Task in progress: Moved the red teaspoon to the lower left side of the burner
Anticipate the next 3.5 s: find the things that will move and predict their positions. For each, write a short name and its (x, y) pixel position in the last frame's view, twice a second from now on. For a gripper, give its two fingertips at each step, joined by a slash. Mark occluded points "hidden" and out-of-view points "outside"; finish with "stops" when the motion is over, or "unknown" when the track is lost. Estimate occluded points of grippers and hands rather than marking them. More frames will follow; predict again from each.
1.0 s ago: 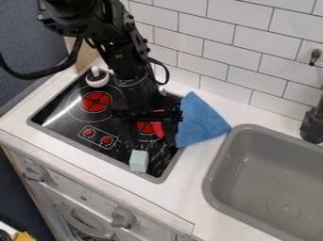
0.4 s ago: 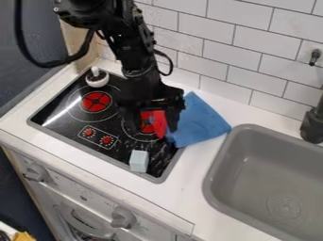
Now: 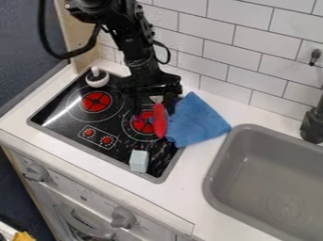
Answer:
red-handled teaspoon: (159, 113) (159, 113) (158, 113) (153, 112) (139, 104) (102, 92) (76, 106) (50, 119)
black robot gripper: (137, 116)/(171, 114) (135, 114)/(168, 115) (140, 120)/(168, 122) (144, 121)/(162, 122) (130, 111)/(150, 110) (90, 101)/(113, 98) (67, 115)/(88, 111) (44, 129)/(62, 125)

